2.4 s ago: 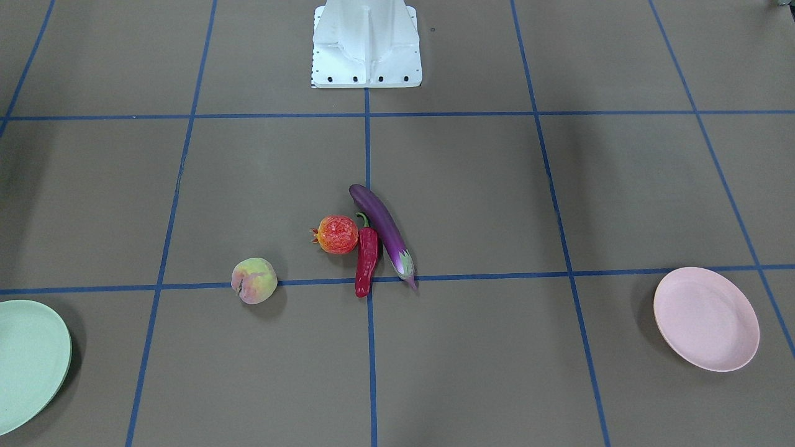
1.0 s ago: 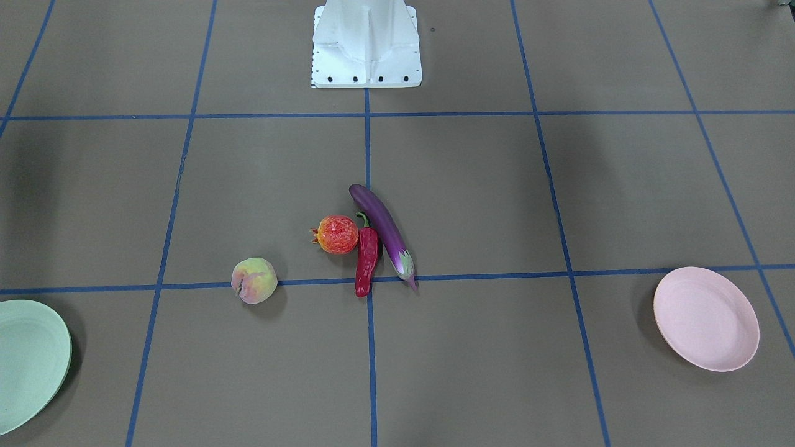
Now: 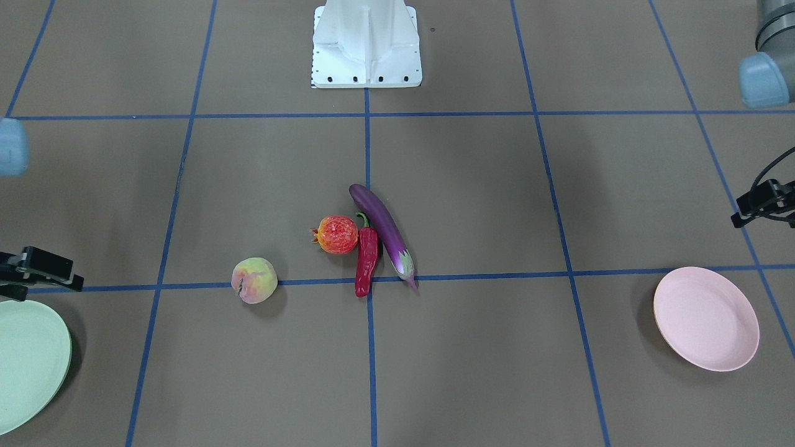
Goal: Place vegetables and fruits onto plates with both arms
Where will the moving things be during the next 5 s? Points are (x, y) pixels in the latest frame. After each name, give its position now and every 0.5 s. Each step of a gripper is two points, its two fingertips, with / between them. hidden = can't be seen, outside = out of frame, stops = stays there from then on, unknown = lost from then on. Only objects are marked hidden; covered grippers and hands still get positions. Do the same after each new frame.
green-pink peach: (255, 281) (255, 281) (255, 281) (255, 281) (255, 281) (255, 281) (255, 281) (255, 281) (255, 281) (251, 284) (235, 291)
robot's left gripper: (788, 225)/(737, 224) (635, 230)/(590, 238) (525, 218)/(482, 231) (501, 218)/(458, 233) (500, 218)/(457, 234) (500, 218)/(457, 233) (500, 218)/(457, 233) (500, 218)/(458, 233) (501, 218)/(458, 234) (500, 217)/(457, 233) (481, 211)/(439, 228)
robot's right gripper: (77, 285)/(25, 295) (157, 297)/(105, 300) (214, 291)/(163, 291) (269, 292)/(222, 283) (282, 289)/(238, 277) (280, 287)/(235, 275) (273, 285)/(228, 270) (278, 284)/(233, 270) (276, 285)/(232, 271) (273, 286)/(235, 275) (261, 293)/(222, 281)

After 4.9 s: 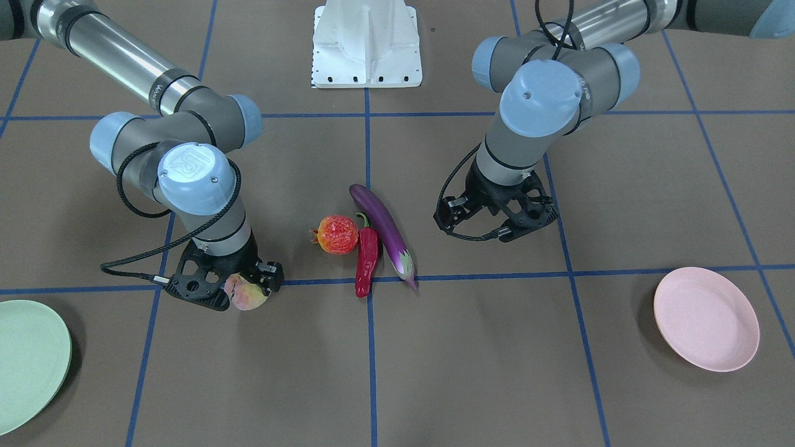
green-pink peach: (247, 287) (173, 309) (100, 332) (47, 348) hidden hidden hidden hidden hidden hidden hidden
purple eggplant: (384, 232) (384, 232) (384, 232) (384, 232) (384, 232) (384, 232) (384, 233) (384, 234) (451, 257) (526, 282) (602, 307)
robot's left gripper: (489, 213)/(447, 230) (445, 214)/(404, 232) (428, 241)/(392, 257) (423, 250)/(390, 265) (421, 251)/(388, 266) (416, 250)/(386, 263) (408, 251)/(385, 260) (404, 255)/(392, 260) (425, 271)/(413, 278) (473, 295)/(461, 303) (613, 334)/(599, 341)
robot's right gripper: (266, 291)/(228, 280) (221, 307)/(180, 295) (137, 332)/(88, 325) (54, 351)/outside outside outside outside outside outside outside (62, 337)/(5, 334)

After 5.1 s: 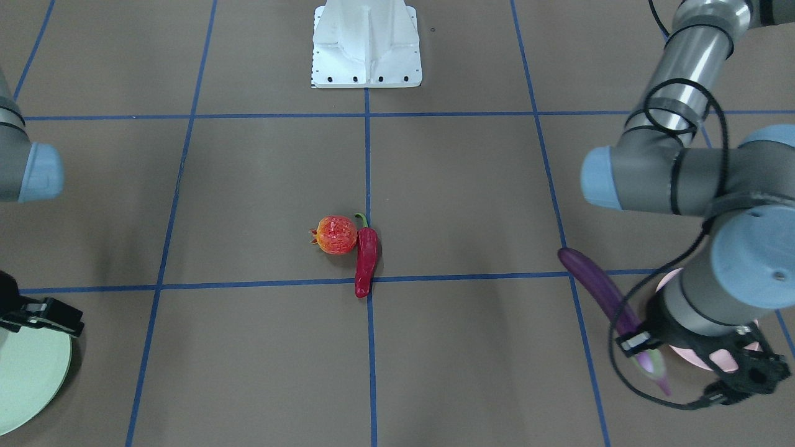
purple eggplant: (615, 312) (646, 318) (677, 325) (708, 331) (719, 331) (729, 330) stops
robot's left gripper: (642, 340)/(627, 347) (750, 370)/(734, 376) (753, 377)/(737, 383) (735, 368)/(719, 371) (738, 360)/(722, 362) (777, 364)/(725, 369) (779, 363)/(720, 369) (760, 363)/(704, 370) stops
robot's right gripper: (79, 331)/(23, 327) (181, 288)/(127, 279) (246, 264)/(196, 253) (259, 252)/(209, 241) (264, 248)/(214, 237) (282, 237)/(233, 228) (323, 222)/(275, 221) (344, 222)/(298, 223) (356, 229)/(312, 231) stops

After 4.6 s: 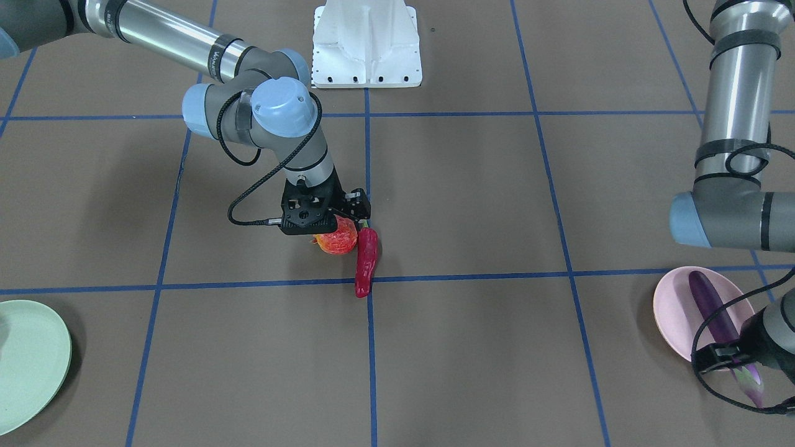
red pomegranate: (337, 235) (337, 236) (338, 237) (327, 239) (279, 249) (201, 268) (149, 281) (117, 288) (94, 294) (80, 299) (64, 313)
red chili pepper: (366, 258) (367, 258) (367, 258) (367, 258) (366, 258) (366, 258) (366, 258) (366, 258) (366, 260) (366, 263) (387, 279)
robot's left gripper: (758, 361)/(702, 369) (757, 361)/(702, 368) (754, 361)/(699, 369) (722, 357)/(669, 367) (586, 315)/(539, 325) (448, 257)/(401, 262) (397, 249)/(351, 247) (384, 257)/(342, 255) (375, 254)/(346, 252) (368, 255)/(351, 254) (390, 271)/(373, 271)
robot's right gripper: (358, 228)/(314, 230) (356, 231)/(312, 233) (357, 234)/(322, 236) (353, 235)/(316, 237) (301, 245)/(260, 246) (224, 264)/(180, 267) (163, 280)/(114, 285) (134, 285)/(85, 291) (126, 288)/(76, 295) (116, 292)/(66, 298) (87, 307)/(35, 317)

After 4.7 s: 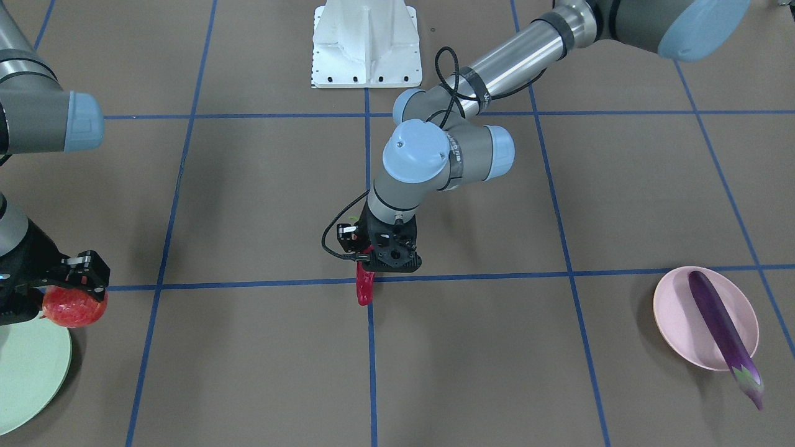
red pomegranate: (73, 302) (54, 325) (39, 331) (25, 328) (17, 324) (12, 321) stops
red chili pepper: (365, 264) (407, 293) (515, 318) (659, 341) (720, 346) (726, 339) (720, 331) (704, 320) (698, 318) (693, 317) (691, 317)
robot's left gripper: (372, 259)/(355, 258) (422, 288)/(404, 289) (539, 324)/(520, 325) (681, 338)/(661, 338) (762, 341)/(741, 340) (758, 332)/(738, 333) (722, 321)/(704, 323) (706, 310)/(687, 312) (725, 307)/(676, 307) (783, 280)/(727, 270) outside/(769, 225)
robot's right gripper: (101, 297)/(50, 305) (75, 324)/(25, 335) (33, 330)/outside (23, 329)/outside (35, 334)/outside (68, 328)/(8, 340) (90, 322)/(31, 332) (103, 321)/(46, 330) (100, 292)/(40, 297) (76, 246)/(16, 250) (15, 221)/outside

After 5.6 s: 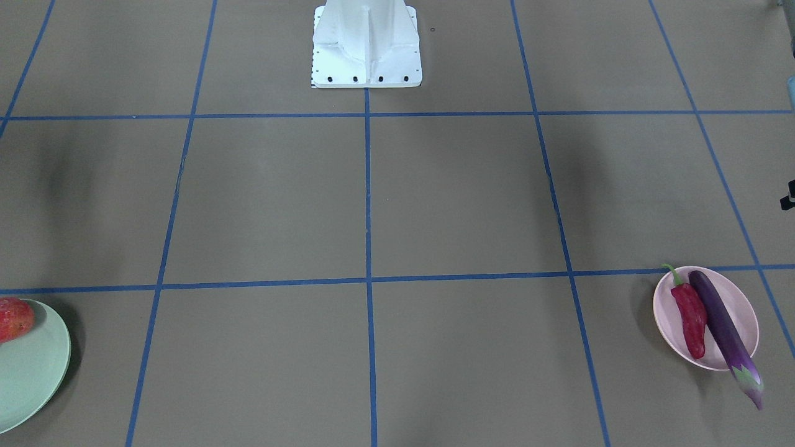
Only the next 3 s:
robot's left gripper: outside/(782, 207) outside outside outside outside outside outside

